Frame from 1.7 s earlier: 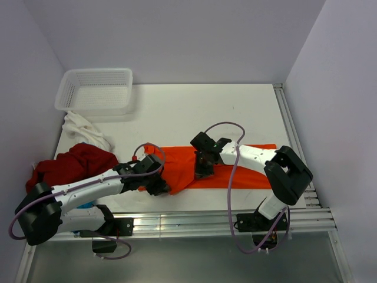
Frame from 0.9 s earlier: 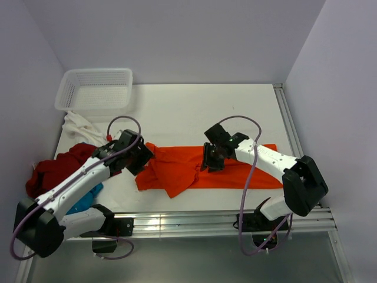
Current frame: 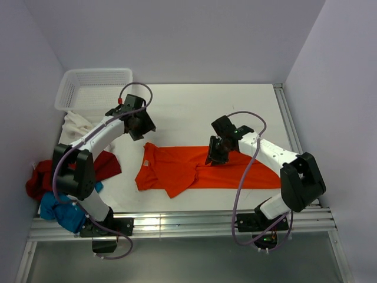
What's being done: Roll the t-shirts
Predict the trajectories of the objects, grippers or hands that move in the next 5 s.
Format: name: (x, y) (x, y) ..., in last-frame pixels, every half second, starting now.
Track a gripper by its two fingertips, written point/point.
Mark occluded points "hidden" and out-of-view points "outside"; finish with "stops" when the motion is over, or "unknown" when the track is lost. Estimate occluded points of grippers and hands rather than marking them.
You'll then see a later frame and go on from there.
robot's left gripper: (144, 137)/(154, 130) (148, 140)/(156, 136) (152, 142)/(159, 140) (148, 148)/(154, 146) (140, 150)/(145, 148) (136, 150)/(144, 147) (142, 148)/(148, 145) (139, 148)/(139, 148) (138, 147)/(138, 147) (140, 141)/(140, 141) (143, 135)/(143, 135)
robot's right gripper: (206, 163)/(211, 165) (203, 160)/(207, 161) (203, 160)/(206, 161) (203, 160)/(206, 161) (203, 159)/(206, 160) (204, 158)/(207, 159) (204, 158)/(207, 159) (208, 157)/(210, 158) (240, 145)/(245, 150) (260, 149)/(265, 155) (262, 163)/(266, 166)

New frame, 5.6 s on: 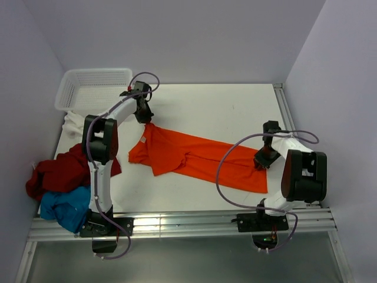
orange t-shirt: (199, 159) (192, 158) (191, 162) (191, 162) (191, 162) (191, 162) (194, 160) (209, 154) (211, 154) (211, 155) (208, 156)
robot's left gripper: (149, 123)/(149, 123) (159, 106)/(159, 106) (166, 102)/(172, 99) (150, 87)/(161, 81) (135, 141)/(146, 134) (130, 139)/(140, 132) (132, 139)/(140, 132) (132, 130)/(141, 124) (151, 133)/(161, 128) (178, 141)/(188, 137) (184, 146)/(194, 141)
robot's right gripper: (257, 168)/(258, 170) (229, 186)/(231, 187) (219, 186)/(231, 191) (200, 144)/(210, 146) (195, 134)/(204, 135) (188, 133)/(194, 134) (189, 133)/(189, 133) (220, 126)/(220, 126) (221, 135)/(228, 140) (229, 150)/(235, 154) (226, 164)/(232, 166)

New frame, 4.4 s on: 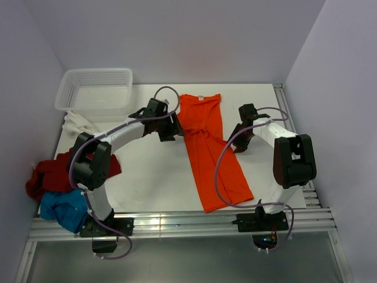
orange t-shirt: (211, 154) (208, 156) (205, 158) (204, 159) (204, 158) (204, 155) (203, 152) stops
robot's left gripper: (175, 139)/(185, 135) (184, 148)/(194, 143) (166, 133)/(176, 128) (165, 111)/(175, 106) (170, 117)/(178, 112) (176, 111)/(184, 105) (183, 107)/(184, 106) (170, 99)/(176, 92) (155, 95)/(165, 87) (169, 160)/(183, 156) (178, 202)/(193, 200)
robot's right gripper: (228, 148)/(233, 152) (228, 161)/(234, 164) (213, 176)/(219, 177) (207, 158)/(215, 161) (215, 123)/(224, 129) (215, 118)/(221, 122) (214, 115)/(214, 115) (210, 103)/(215, 109) (224, 102)/(232, 109) (236, 166)/(243, 171) (236, 192)/(243, 196)

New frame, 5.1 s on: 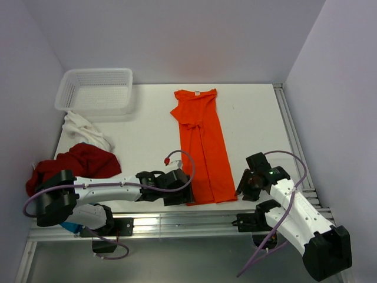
orange t-shirt: (203, 149) (203, 149) (203, 149) (203, 149) (203, 149) (203, 149) (202, 146) (201, 142) (200, 137) stops
robot's left gripper: (180, 202)/(195, 200) (178, 202)/(191, 198) (181, 199)/(191, 196) (181, 202)/(189, 200) (186, 201)/(191, 200) (187, 203)/(187, 203) (187, 196)/(187, 196) (186, 180)/(186, 180) (183, 169)/(183, 169) (182, 164)/(182, 164) (183, 160)/(183, 160)
robot's right gripper: (236, 195)/(242, 198) (234, 196)/(240, 199) (234, 198)/(236, 199) (235, 198)/(235, 198) (235, 197)/(235, 197) (235, 194)/(235, 194) (233, 185)/(233, 185) (230, 174)/(230, 174) (229, 162)/(229, 162) (227, 158)/(227, 158) (226, 153)/(226, 153)

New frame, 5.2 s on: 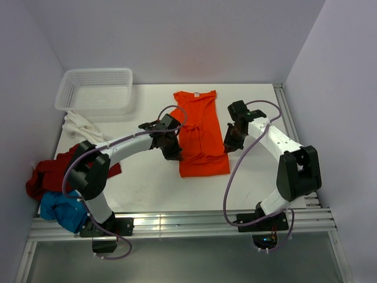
robot's left gripper: (182, 159)/(182, 159) (175, 152)/(183, 147) (168, 158)/(176, 153) (178, 171)/(187, 168) (177, 174)/(185, 171) (177, 177)/(184, 174) (184, 173)/(187, 172) (184, 176)/(184, 176) (182, 159)/(182, 159) (181, 174)/(181, 174) (181, 174)/(181, 174)
robot's right gripper: (226, 152)/(226, 152) (220, 142)/(228, 146) (228, 157)/(233, 159) (224, 165)/(231, 169) (223, 168)/(228, 170) (225, 169)/(228, 171) (225, 170)/(227, 171) (228, 173)/(228, 173) (227, 157)/(227, 157) (228, 171)/(228, 171) (228, 167)/(228, 167)

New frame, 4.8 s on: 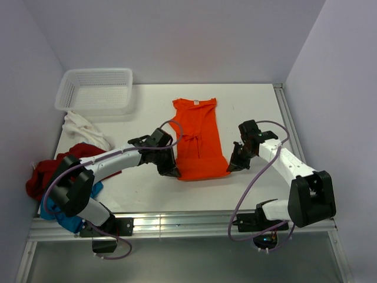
orange t-shirt: (199, 141) (198, 136) (197, 133) (197, 131) stops
robot's left gripper: (180, 175)/(180, 175) (179, 171)/(179, 171) (180, 159)/(180, 158) (180, 150)/(180, 150) (179, 143)/(182, 140) (171, 132)/(175, 128) (183, 134)/(186, 132) (184, 141)/(187, 139) (174, 126)/(180, 122) (160, 142)/(175, 137) (165, 145)/(179, 144)
robot's right gripper: (228, 171)/(228, 171) (226, 160)/(226, 160) (224, 148)/(224, 148) (222, 139)/(222, 139) (218, 133)/(221, 135) (220, 129)/(221, 130) (214, 131)/(214, 131) (213, 132)/(213, 132) (218, 123)/(220, 125) (216, 141)/(231, 146) (221, 150)/(230, 153)

